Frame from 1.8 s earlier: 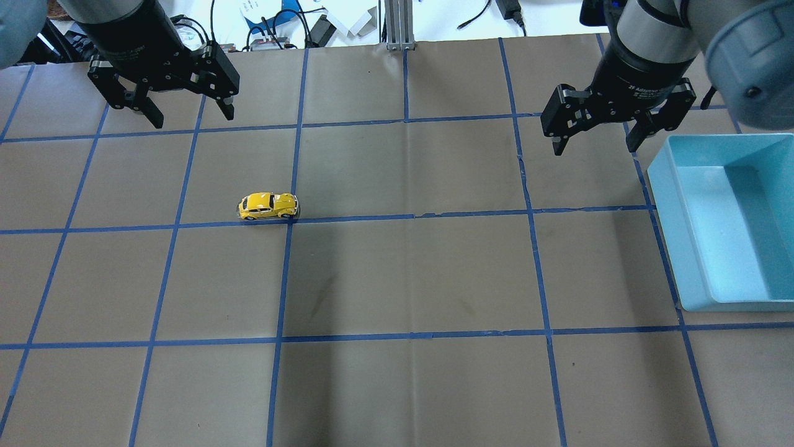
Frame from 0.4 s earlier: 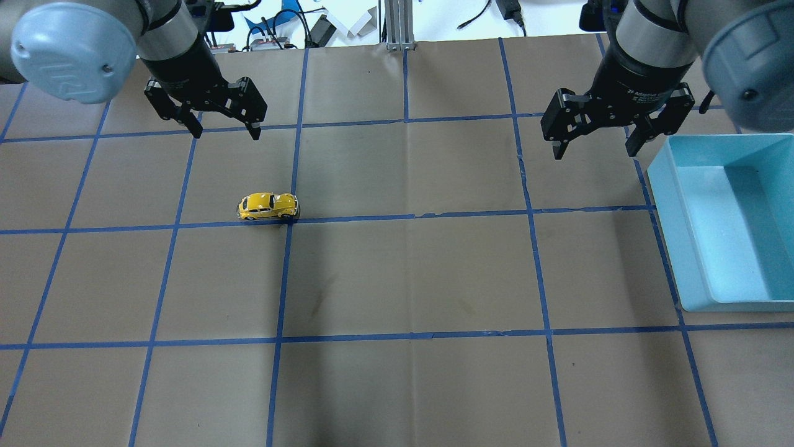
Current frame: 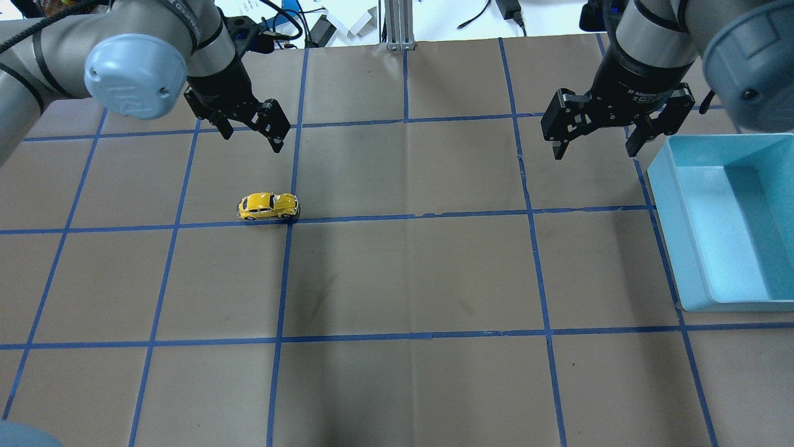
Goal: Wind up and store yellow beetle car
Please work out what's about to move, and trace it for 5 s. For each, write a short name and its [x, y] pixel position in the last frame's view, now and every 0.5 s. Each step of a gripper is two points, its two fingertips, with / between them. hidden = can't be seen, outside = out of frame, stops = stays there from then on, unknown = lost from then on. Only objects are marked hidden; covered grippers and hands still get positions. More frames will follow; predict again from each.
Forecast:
yellow beetle toy car: [268, 206] [268, 206] [268, 206] [268, 206] [268, 206] [268, 206] [268, 206] [268, 206] [274, 202] [287, 200] [292, 202]
robot's left gripper: [231, 137]/[277, 148] [252, 151]/[287, 175] [261, 153]/[277, 190] [266, 162]/[268, 201] [257, 168]/[258, 206] [263, 176]/[264, 212] [265, 182]/[263, 216] [266, 188]/[264, 217] [269, 190]/[268, 206] [290, 188]/[290, 204] [290, 191]/[289, 207]

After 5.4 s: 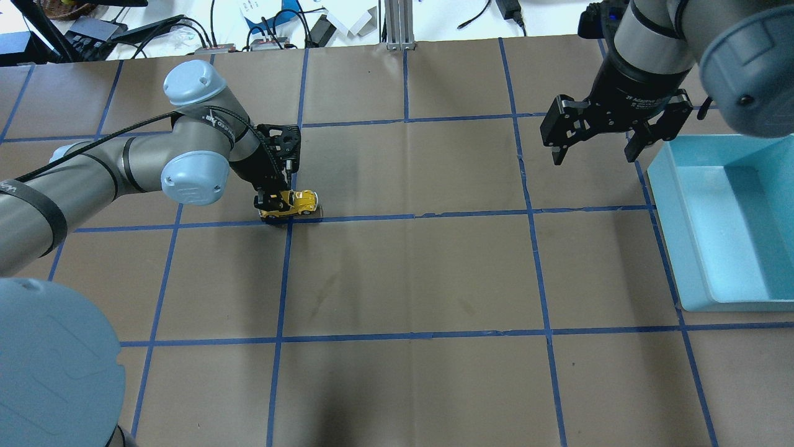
yellow beetle toy car: [288, 205] [275, 207] [259, 207] [245, 206] [235, 207] [225, 207] [215, 208] [206, 209] [197, 209] [192, 210] [207, 208]
robot's left gripper: [282, 194]/[281, 210] [274, 196]/[273, 212] [256, 195]/[256, 211] [242, 195]/[241, 210] [230, 196]/[229, 211] [220, 196]/[217, 212] [213, 197]/[210, 213] [202, 198]/[199, 214] [194, 199]/[191, 215] [189, 200]/[186, 216] [182, 194]/[177, 220]

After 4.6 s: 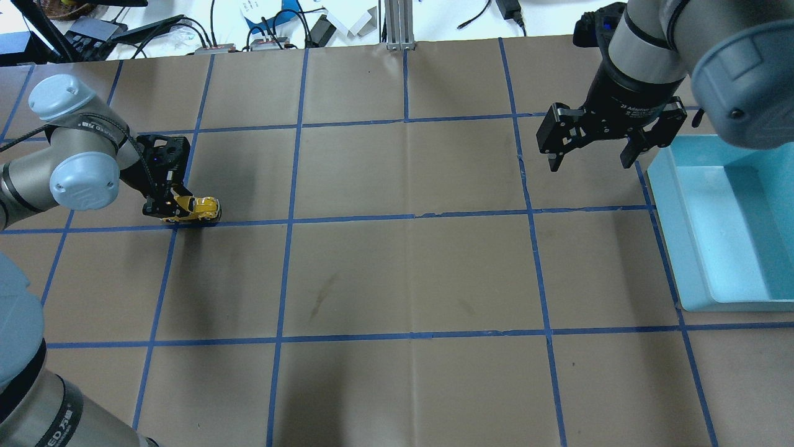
yellow beetle toy car: [191, 210] [211, 208] [301, 200] [458, 186] [569, 175] [622, 170] stops
robot's left gripper: [188, 200]/[185, 216] [181, 191]/[176, 221] [178, 185]/[172, 221] [176, 178]/[172, 215] [177, 162]/[184, 201] [178, 138]/[198, 177] [131, 126]/[170, 161] [114, 156]/[179, 162] [170, 160]/[240, 158] [147, 154]/[218, 150] [143, 155]/[213, 151]
robot's right gripper: [556, 165]/[622, 162] [556, 165]/[622, 162] [556, 167]/[622, 164] [557, 167]/[623, 164] [556, 168]/[622, 165] [556, 168]/[622, 165] [569, 157]/[634, 150] [612, 139]/[671, 123] [638, 139]/[682, 114] [626, 148]/[662, 122] [637, 156]/[654, 119]

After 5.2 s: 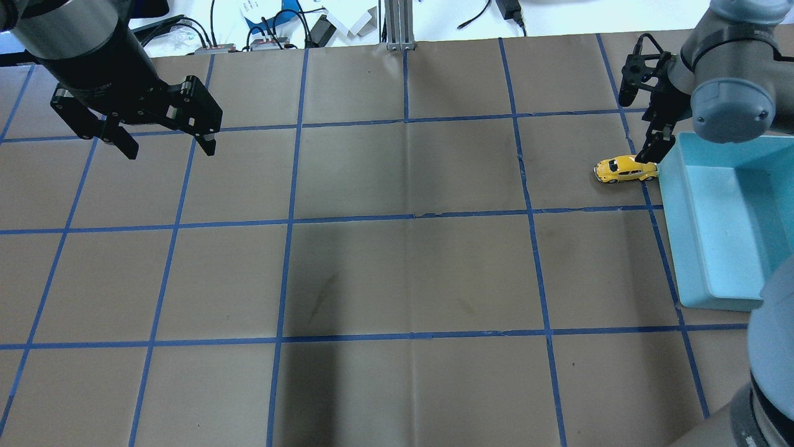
yellow beetle toy car: [625, 169] [625, 169] [625, 169] [626, 172] [631, 151] [646, 127] [672, 108] [727, 145] [744, 192] [738, 220] [730, 246]
robot's right gripper: [642, 157]/[650, 118] [643, 163]/[632, 127] [638, 174]/[626, 144] [635, 184]/[624, 159] [636, 163]/[629, 144] [642, 124]/[636, 103] [665, 111]/[668, 89] [717, 142]/[736, 129] [736, 194]/[763, 193] [732, 228]/[759, 231] [724, 230]/[762, 235]

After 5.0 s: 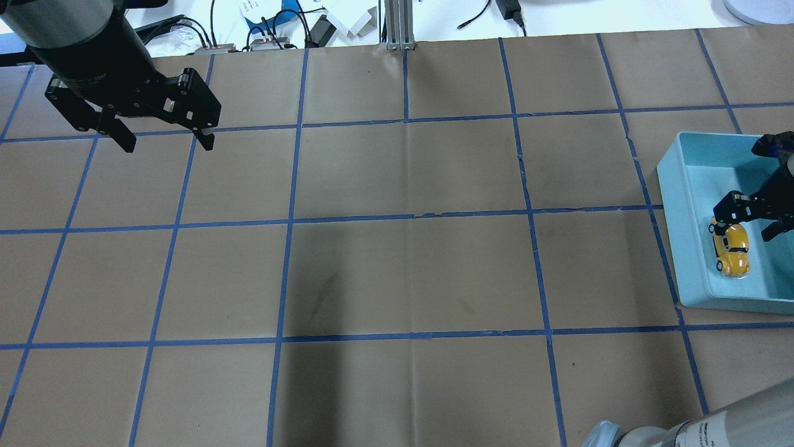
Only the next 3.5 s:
robot's right gripper: [724, 229]/[764, 234] [733, 208]/[787, 213] [721, 156]/[782, 153] [634, 103]/[698, 96] [546, 113]/[610, 104] [544, 120]/[610, 111] [544, 126]/[610, 117] [544, 128]/[609, 119]

